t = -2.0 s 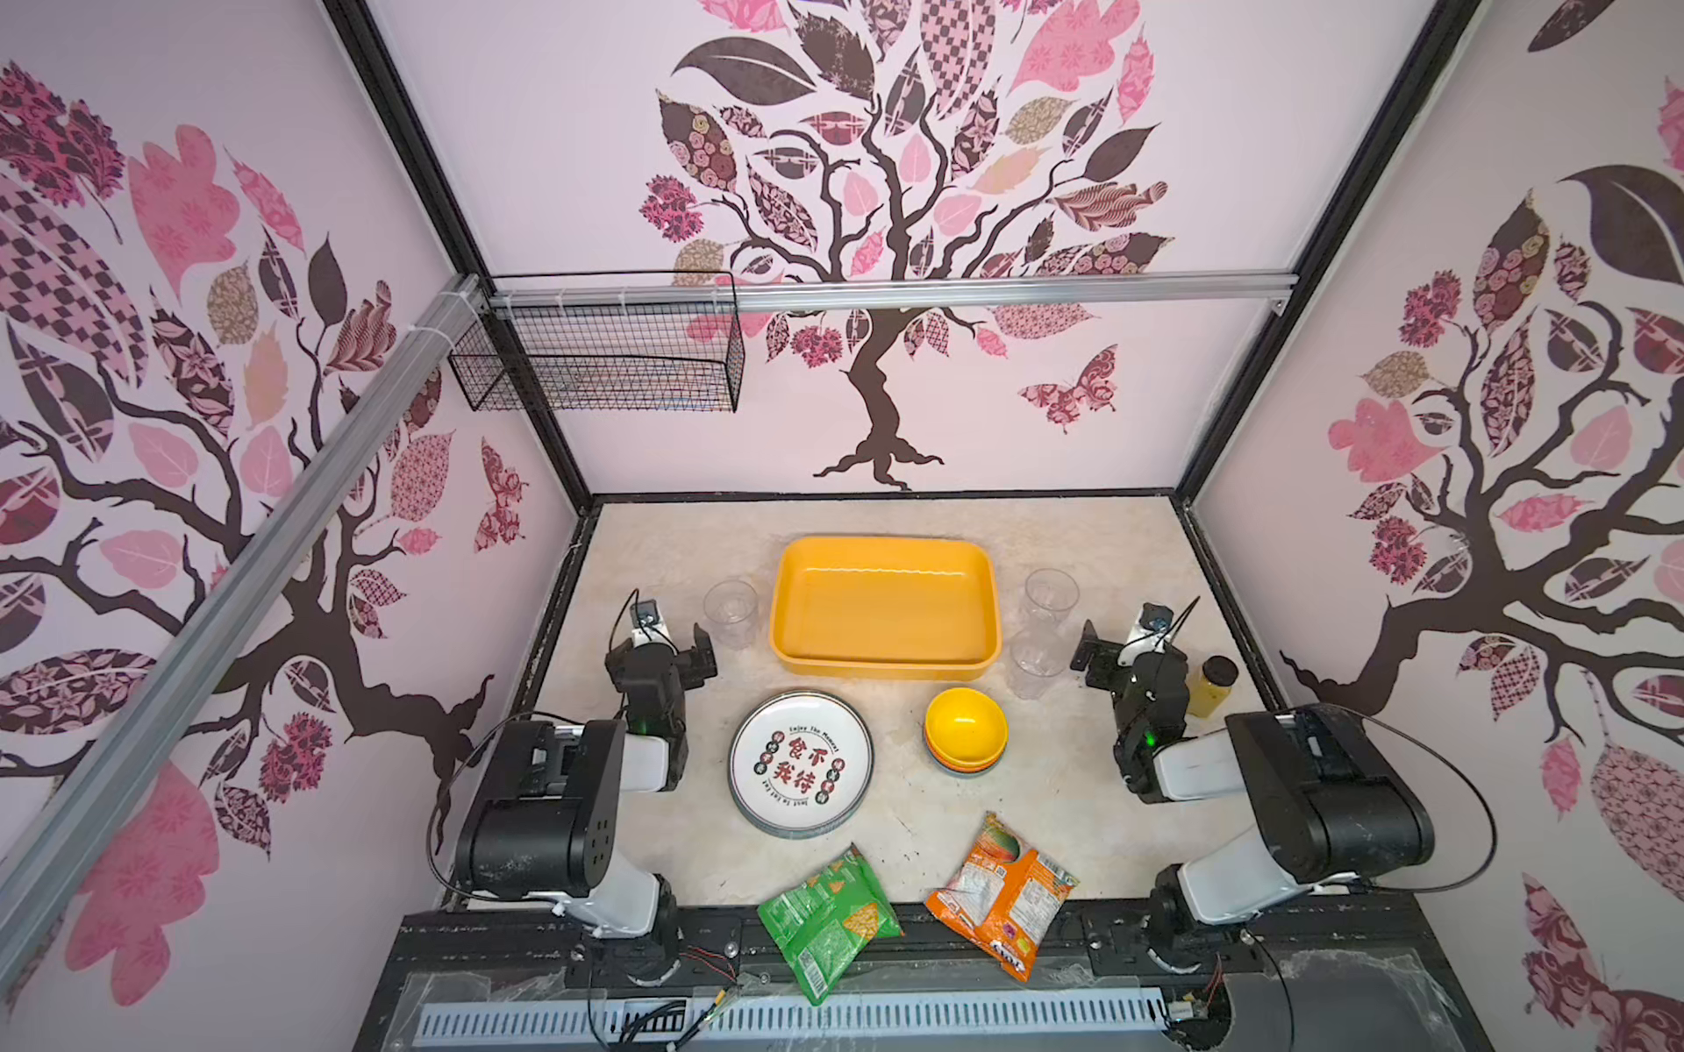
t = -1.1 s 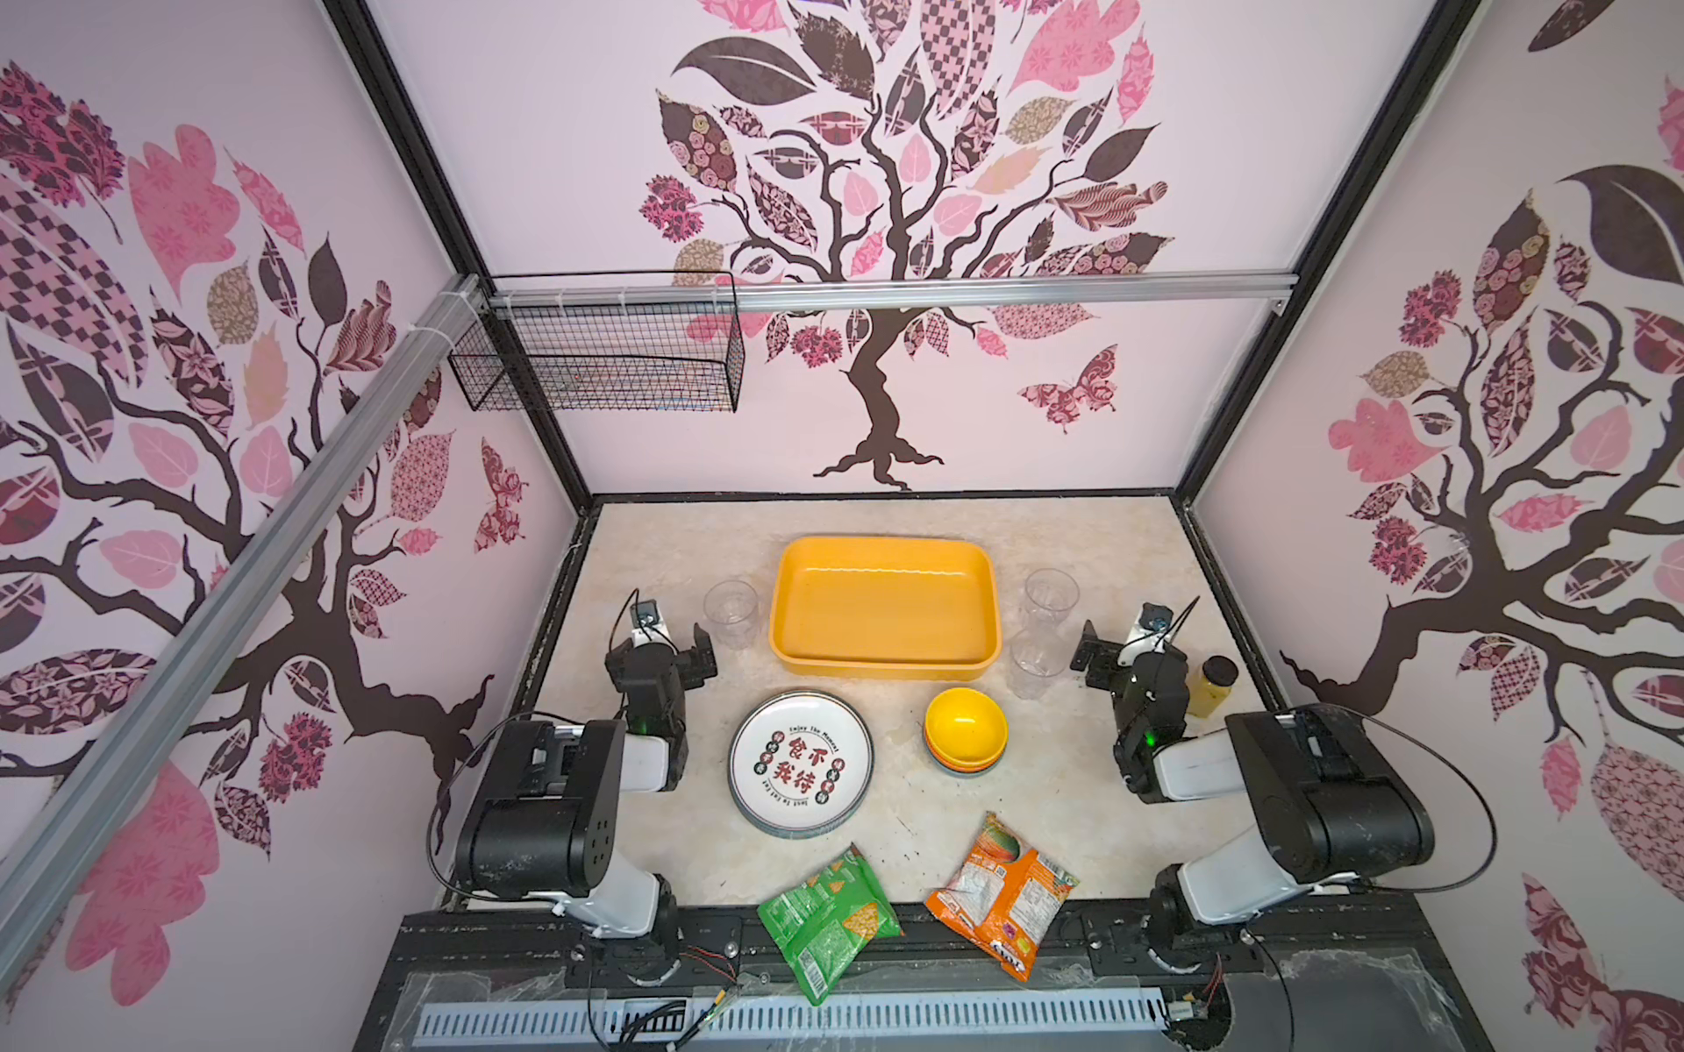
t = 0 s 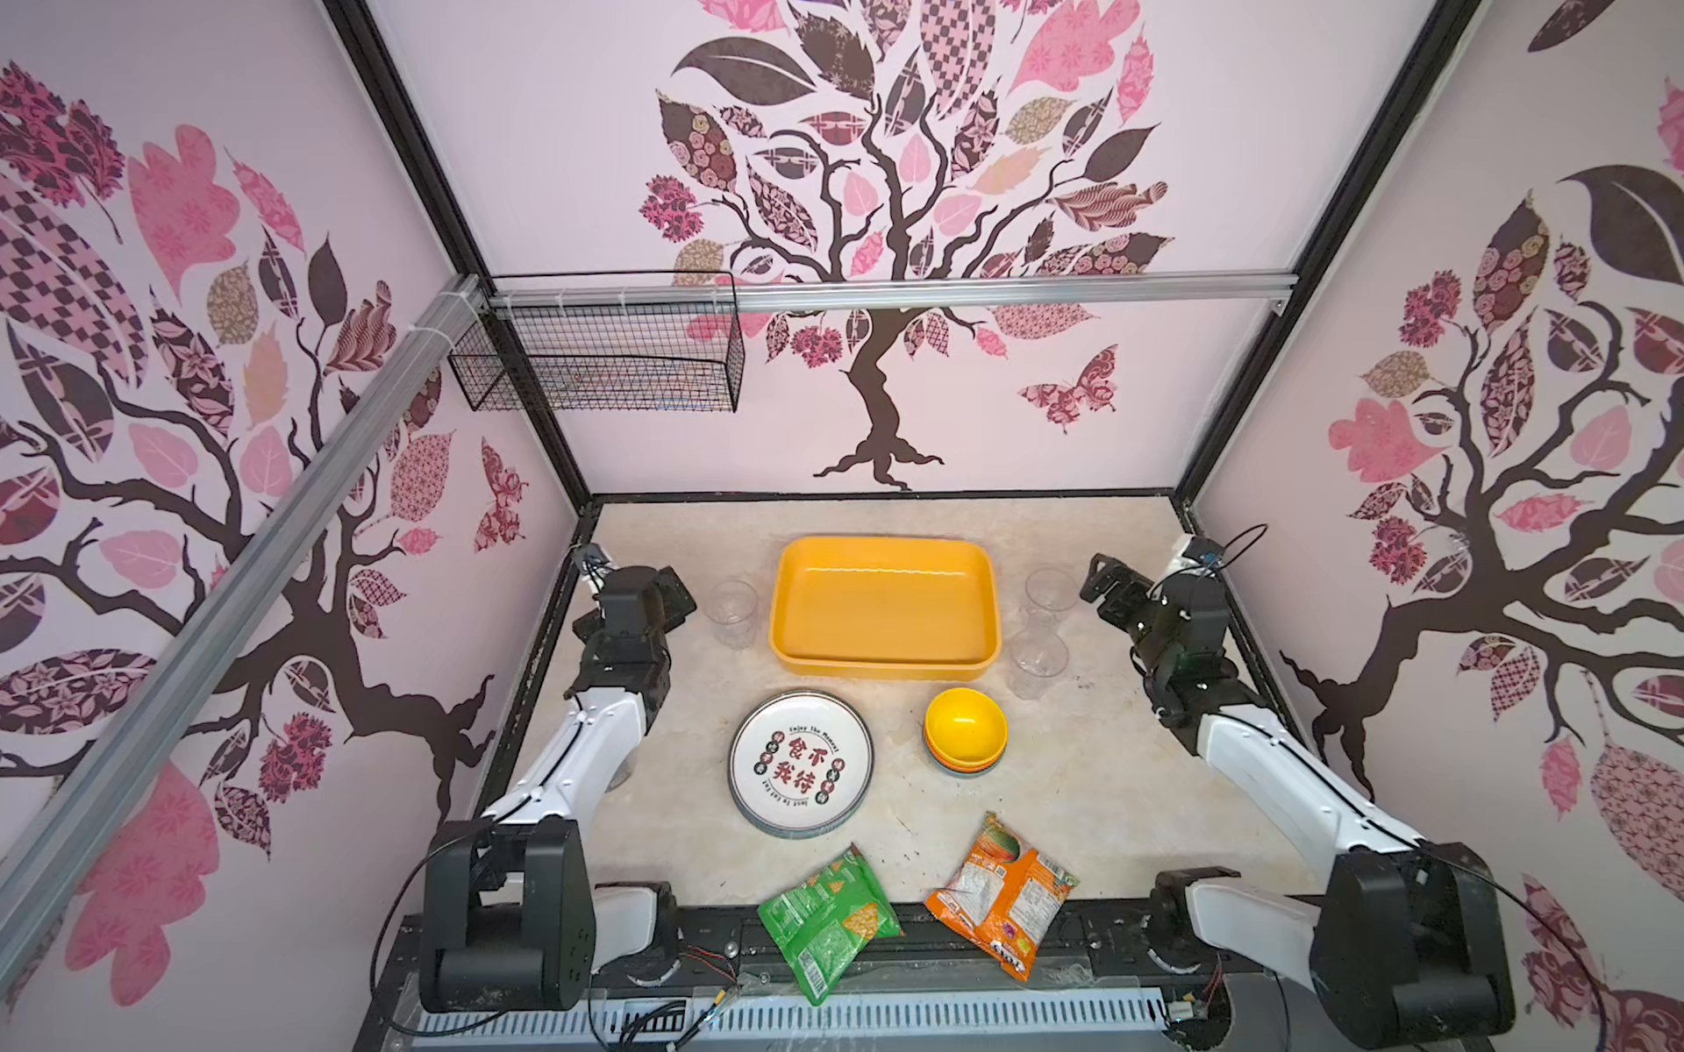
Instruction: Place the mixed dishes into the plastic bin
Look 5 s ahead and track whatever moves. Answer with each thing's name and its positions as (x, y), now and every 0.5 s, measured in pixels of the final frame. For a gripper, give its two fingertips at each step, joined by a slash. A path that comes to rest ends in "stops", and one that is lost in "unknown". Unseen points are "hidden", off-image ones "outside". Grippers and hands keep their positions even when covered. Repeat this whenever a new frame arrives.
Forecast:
robot's left gripper: (602, 609)/(661, 574) (667, 651)/(699, 606) (693, 731)/(725, 684) (708, 779)/(735, 735) (706, 809)/(736, 763) (712, 805)/(739, 761) stops
robot's right gripper: (1096, 558)/(1147, 588) (1040, 567)/(1064, 598) (963, 607)/(980, 621) (897, 666)/(919, 667) (862, 699)/(884, 695) (851, 705)/(872, 701) (842, 716)/(862, 712) stops

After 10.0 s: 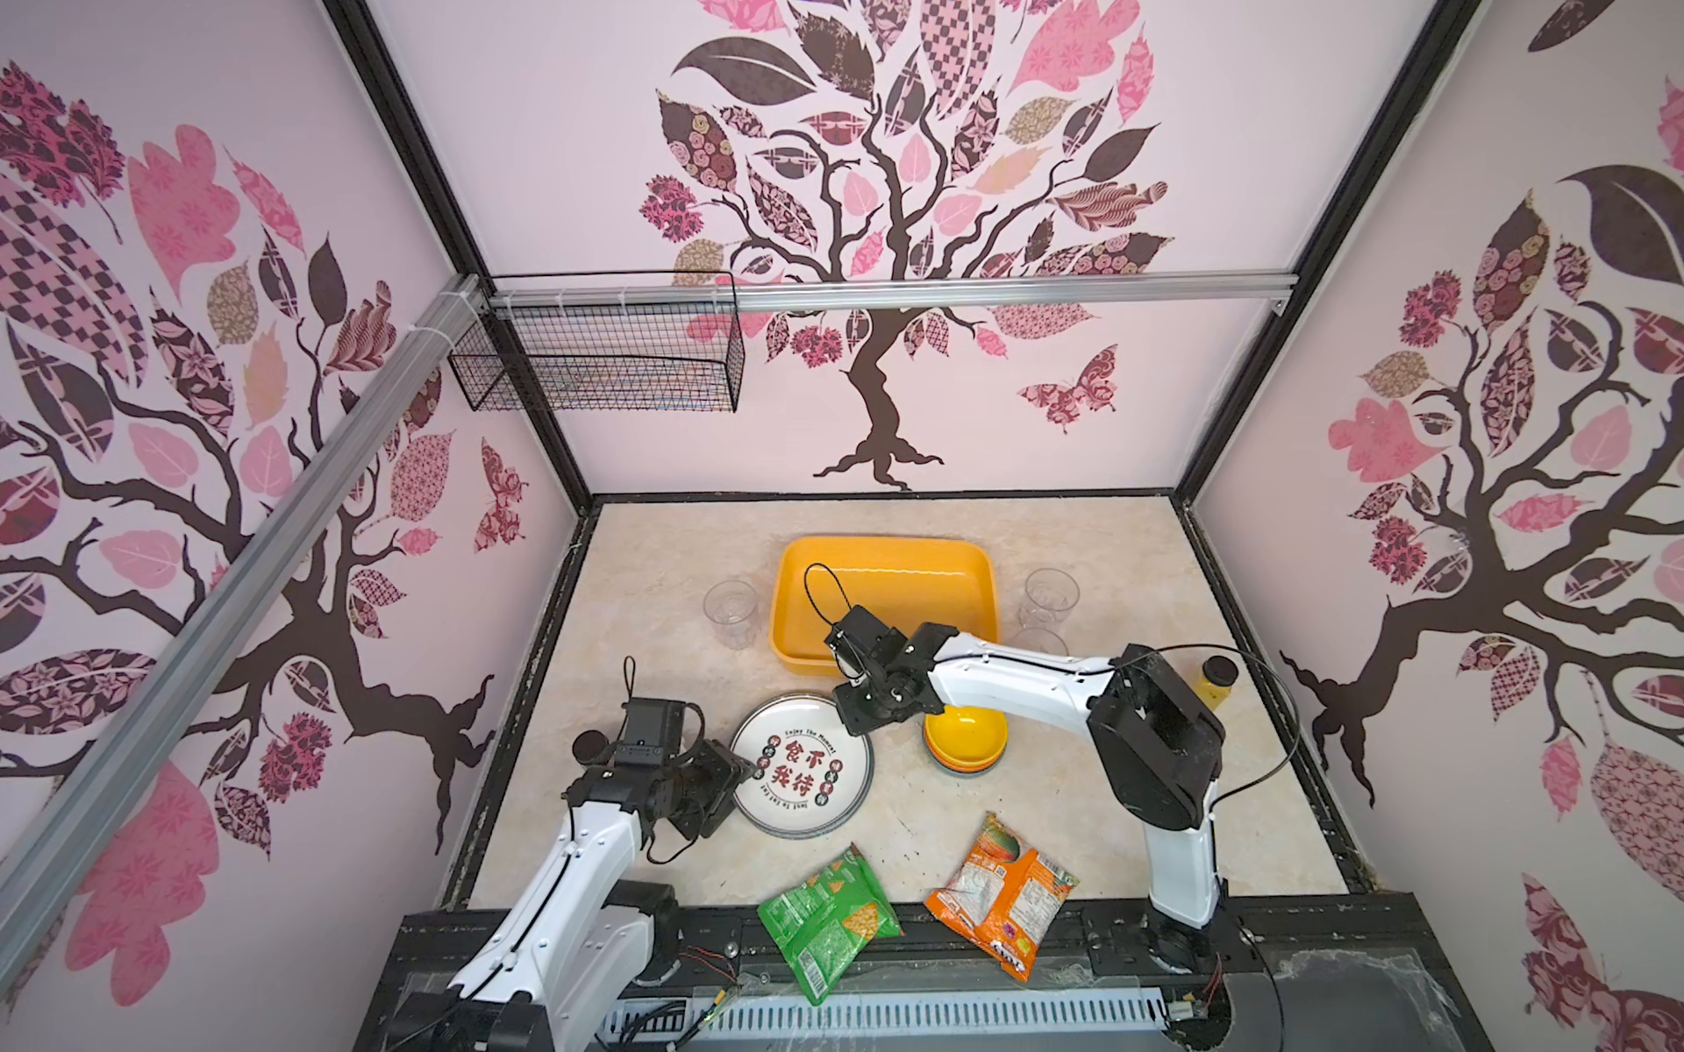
robot's left gripper: (734, 803)/(755, 769) (735, 803)/(755, 769) (735, 802)/(755, 769) (733, 805)/(754, 771) (729, 811)/(750, 776) (727, 812)/(747, 779) (728, 812)/(743, 788) (729, 810)/(740, 792) (736, 802)/(738, 798) stops

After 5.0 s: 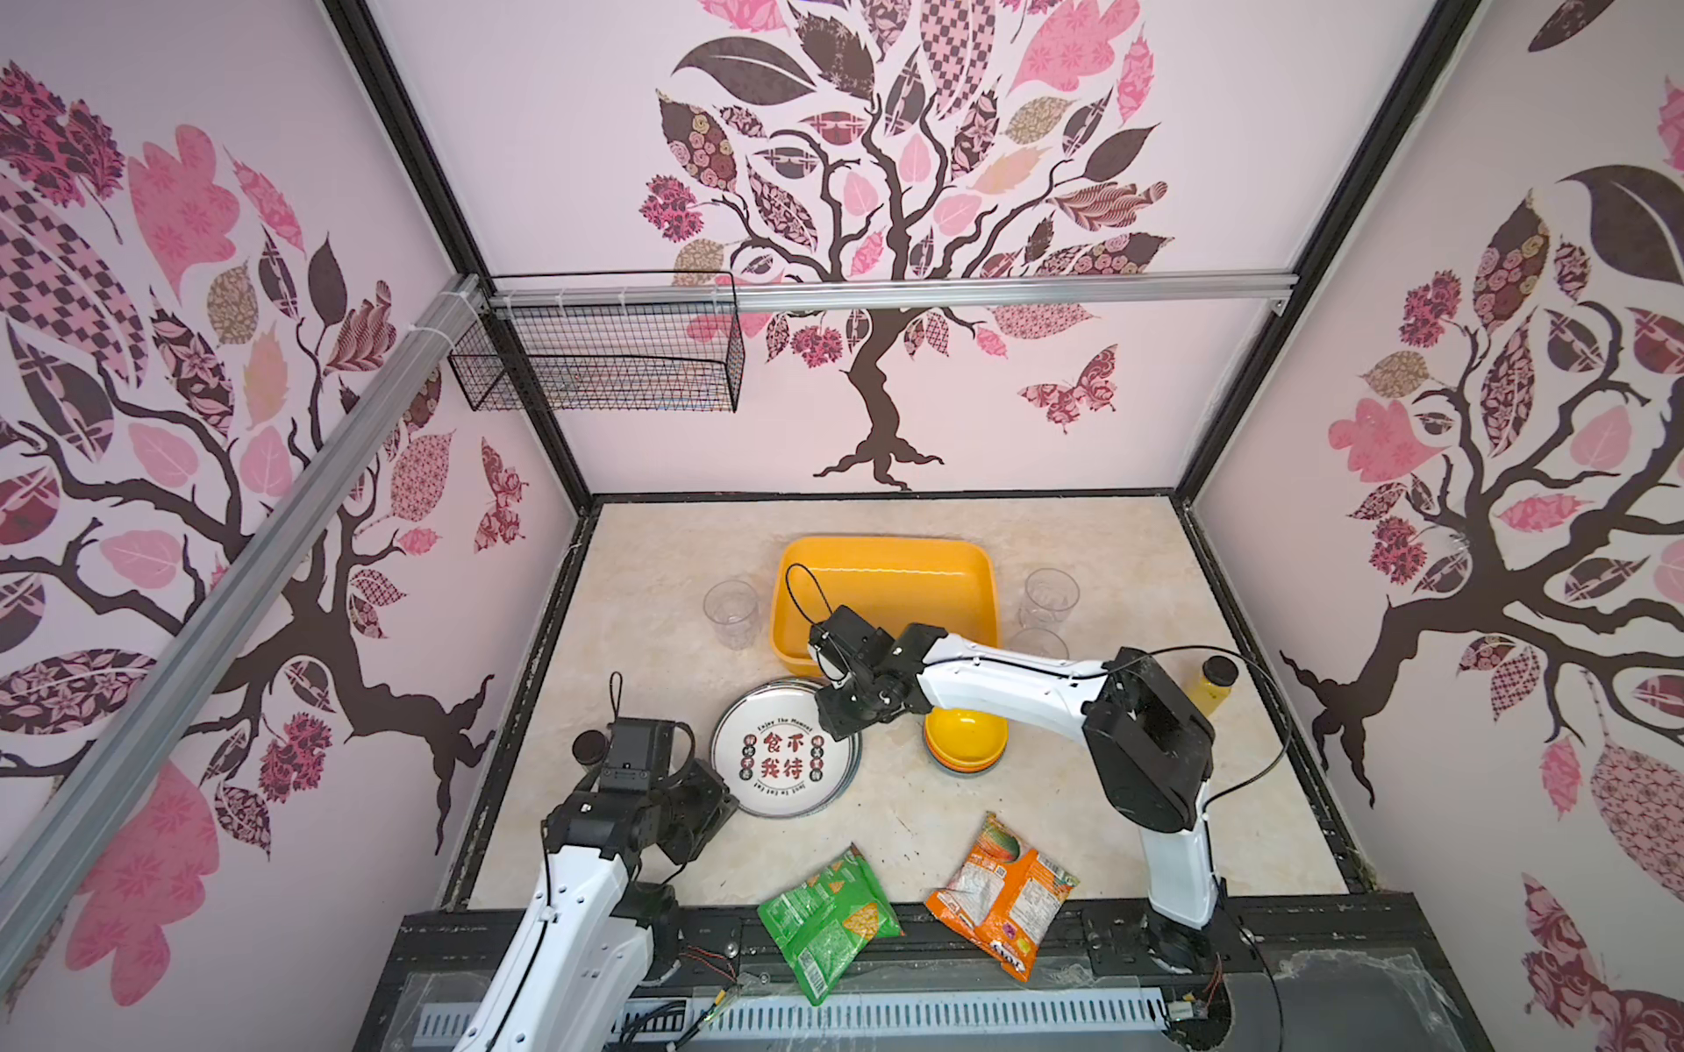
white plate with red characters: (782, 750) (782, 752) (782, 752) (781, 753) (777, 756) (770, 760) (770, 758) (773, 751) (765, 745) (782, 715) (823, 679)
robot's left gripper: (734, 807)/(735, 805) (735, 809)/(735, 808) (734, 810)/(735, 809) (734, 811)/(735, 809) (727, 821)/(738, 803) (720, 817)/(736, 791) (723, 806)/(731, 793) (729, 788)/(731, 785) (717, 781)/(719, 778) (731, 752)/(733, 750) (779, 710)/(780, 707)
robot's right gripper: (821, 726)/(843, 716) (813, 704)/(837, 694) (812, 712)/(840, 699) (813, 717)/(837, 707) (815, 719)/(832, 712) (815, 722)/(828, 716) (815, 725)/(826, 720) (817, 722)/(832, 715) (817, 706)/(838, 696) (852, 686)/(879, 680) (895, 665)/(923, 667)

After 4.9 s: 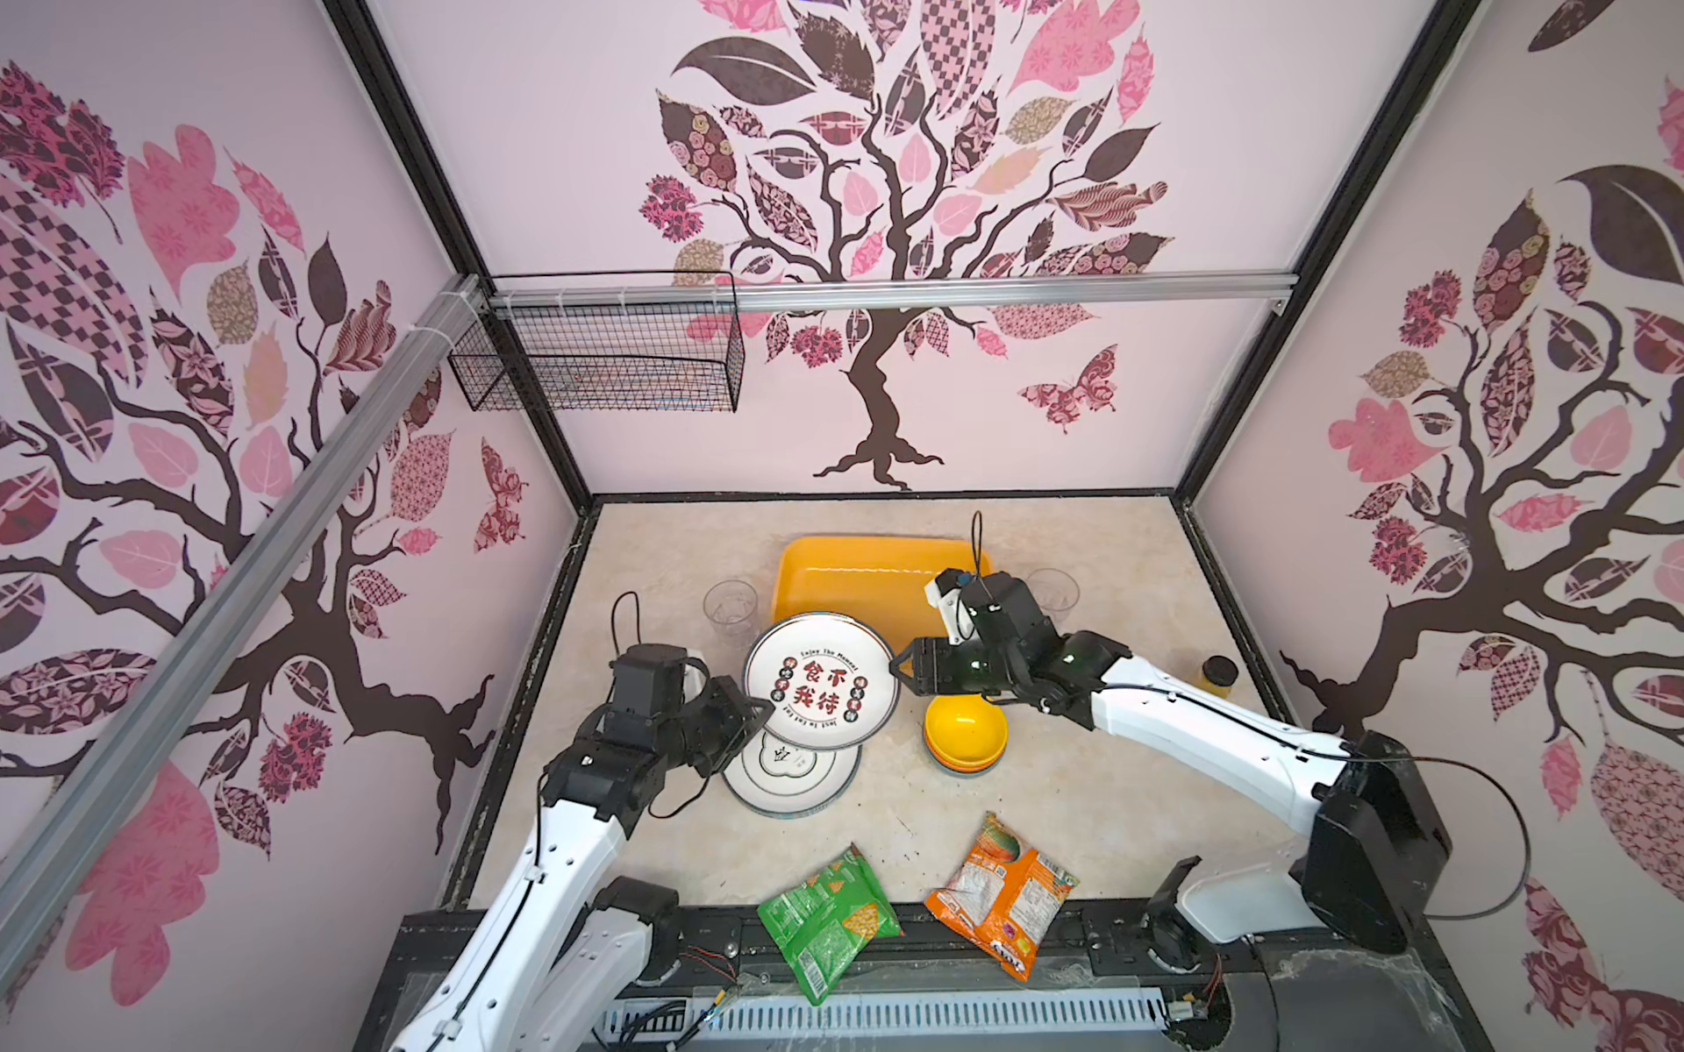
white plate with red characters: (818, 681) (852, 668) (858, 657) (862, 648) (865, 621) (856, 600) stops
robot's left gripper: (770, 710)/(772, 708) (801, 695)/(803, 693) (805, 689)/(807, 687) (786, 695)/(800, 675) (762, 701)/(777, 678) (758, 720)/(776, 696) (757, 727)/(775, 701) (756, 732)/(775, 707) (756, 734)/(775, 708) (754, 733)/(773, 708) (743, 751)/(765, 725)
robot's right gripper: (890, 668)/(918, 668) (900, 659)/(920, 661) (907, 645)/(913, 647) (911, 627)/(914, 628) (915, 600)/(918, 601) (903, 587)/(905, 588) (897, 593)/(899, 594) (892, 590)/(894, 592) (888, 595)/(895, 600) (895, 600)/(910, 609) (909, 586)/(928, 594)

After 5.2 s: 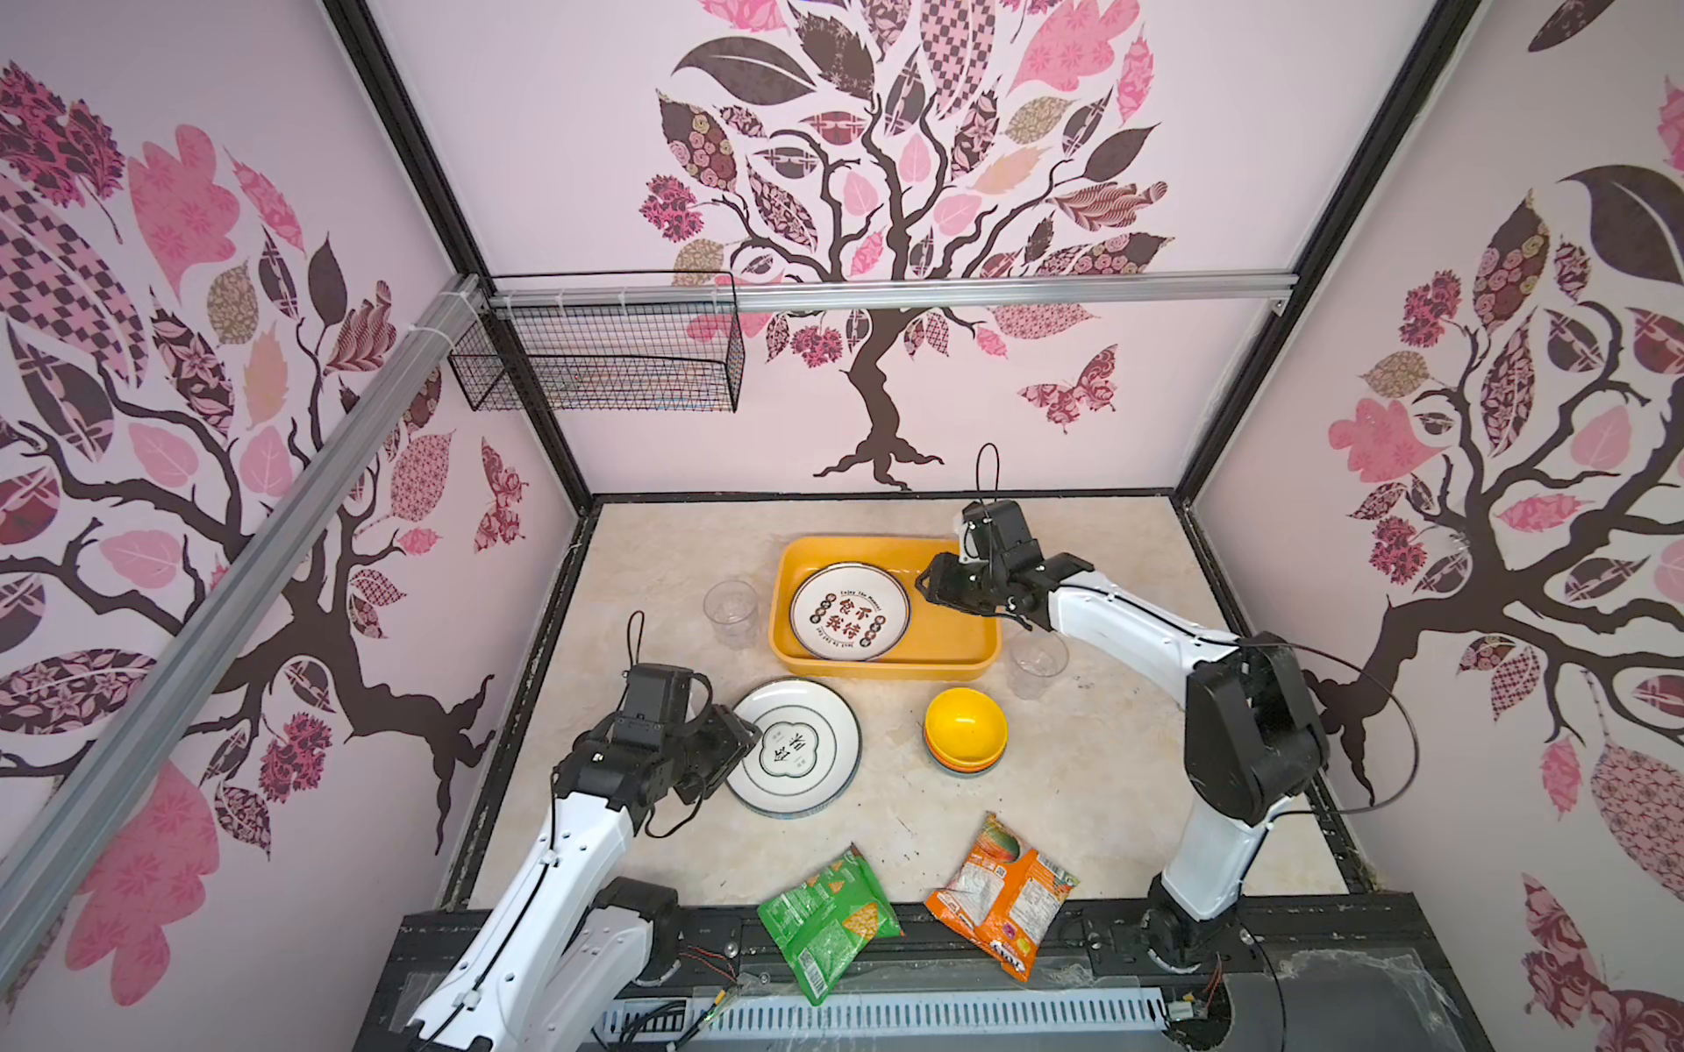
robot's left gripper: (736, 759)/(759, 733) (715, 767)/(744, 740) (709, 788)/(740, 757) (717, 797)/(746, 767) (724, 793)/(749, 766) (726, 793)/(749, 767) (727, 793)/(750, 768) (727, 794)/(749, 771) (725, 796)/(748, 770) (721, 801)/(742, 777) (719, 801)/(735, 782)
robot's right gripper: (914, 584)/(934, 590) (887, 651)/(913, 650) (855, 688)/(884, 682) (836, 702)/(865, 693) (824, 702)/(853, 693) (817, 705)/(843, 697) (818, 707)/(842, 699) (818, 709)/(839, 702) (818, 714)/(837, 708) (820, 717)/(831, 714) (819, 721)/(826, 719)

